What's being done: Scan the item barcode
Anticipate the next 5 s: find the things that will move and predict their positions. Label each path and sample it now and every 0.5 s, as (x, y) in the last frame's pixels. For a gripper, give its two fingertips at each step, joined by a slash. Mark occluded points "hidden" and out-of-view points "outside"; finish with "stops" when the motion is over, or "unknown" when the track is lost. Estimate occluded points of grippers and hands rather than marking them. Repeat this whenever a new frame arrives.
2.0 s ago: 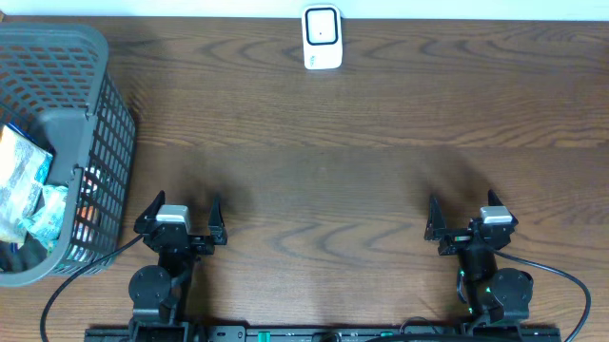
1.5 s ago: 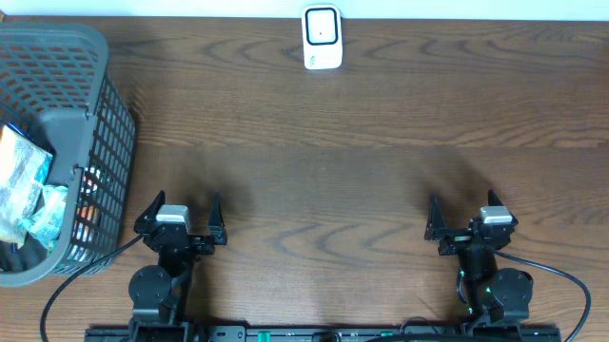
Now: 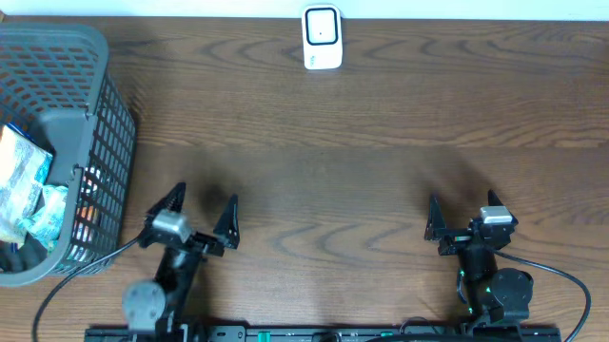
robot's left gripper: (185, 182)/(233, 196) (154, 168)/(217, 194) (53, 51)/(142, 53) outside outside outside/(10, 148) outside/(36, 166) outside/(34, 177) (3, 181)/(30, 183) (23, 176)/(25, 176) outside

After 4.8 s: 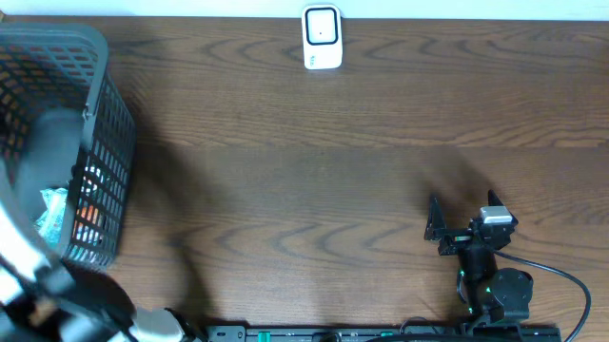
white and blue snack bag: hidden (6, 40) (202, 46) (328, 85) (374, 120) (391, 125) (394, 126) (394, 126) (388, 129) stops
robot's left gripper: outside outside (217, 30)/(218, 30) (336, 85)/(338, 85) (379, 122)/(407, 113) (320, 63)/(351, 45) (311, 52)/(312, 51) (385, 92)/(387, 92) (398, 118)/(399, 118) (333, 112)/(334, 111) (312, 33)/(313, 33)

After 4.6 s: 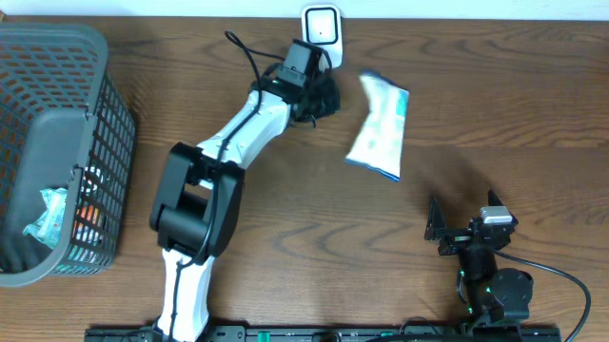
crumpled light teal pouch: (50, 217) (50, 217) (50, 217) (50, 217) (50, 217) (50, 217) (49, 218) (39, 209) (29, 155) (152, 143) (276, 130)
robot's left gripper: (336, 103)/(337, 102) (283, 15)/(284, 14) (34, 67)/(67, 33) outside/(28, 155) (22, 229)/(61, 200) (32, 229)/(70, 202) (44, 216)/(60, 205) (44, 211)/(46, 210) outside (154, 45)/(155, 43) (310, 98)/(311, 97)

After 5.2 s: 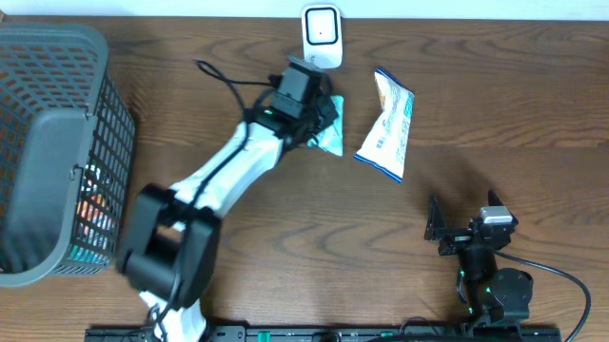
crumpled light teal pouch: (325, 125) (343, 130) stops
orange tissue pack: (93, 214) (93, 214) hidden (93, 214) (94, 214) (95, 214) (59, 172) (115, 120) (249, 80) (286, 162) (286, 162)
robot's left gripper: (327, 113)/(328, 112) (299, 100)/(321, 89) (90, 58)/(119, 38) outside/(5, 156) (55, 231)/(77, 207) (86, 228)/(91, 223) (73, 195)/(74, 194) outside (228, 70)/(230, 70) (292, 119)/(294, 119) (254, 143)/(291, 145)

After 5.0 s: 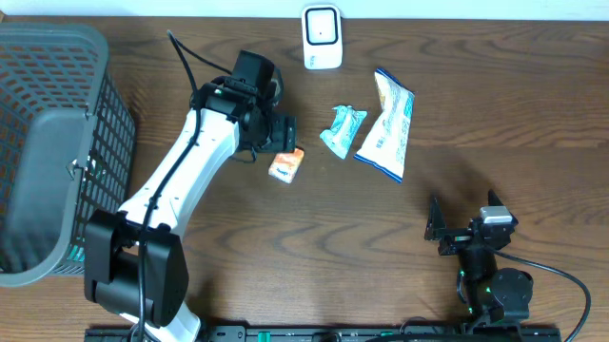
orange tissue pack: (286, 162) (286, 163) (293, 153) (301, 109) (315, 112) stops
robot's left gripper: (254, 143)/(291, 145) (257, 159)/(290, 164) (286, 158)/(288, 158) (292, 106)/(294, 106) (293, 113)/(311, 109) (234, 49)/(260, 44) outside/(16, 96) (23, 212)/(42, 173) (65, 247)/(80, 211) (77, 254)/(89, 224) (84, 244)/(85, 242)

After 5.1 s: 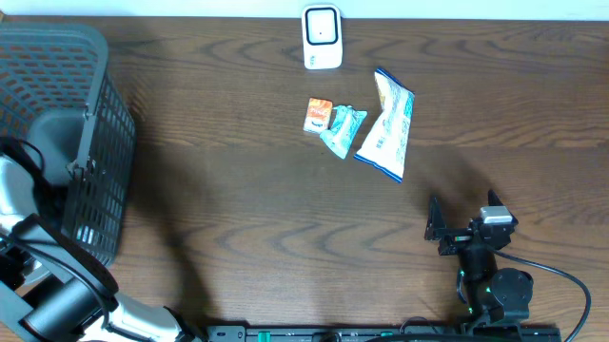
teal tissue pack: (82, 237) (32, 122) (158, 67) (256, 101) (283, 121) (286, 124) (289, 128) stops
robot's left gripper: (76, 237)/(77, 235) outside (174, 58)/(176, 57) (270, 97)/(272, 97) (273, 121)/(299, 120) (160, 48)/(193, 37) outside/(0, 74) outside/(39, 122) (39, 171)/(78, 142) (63, 170)/(104, 148) (62, 175)/(102, 151)

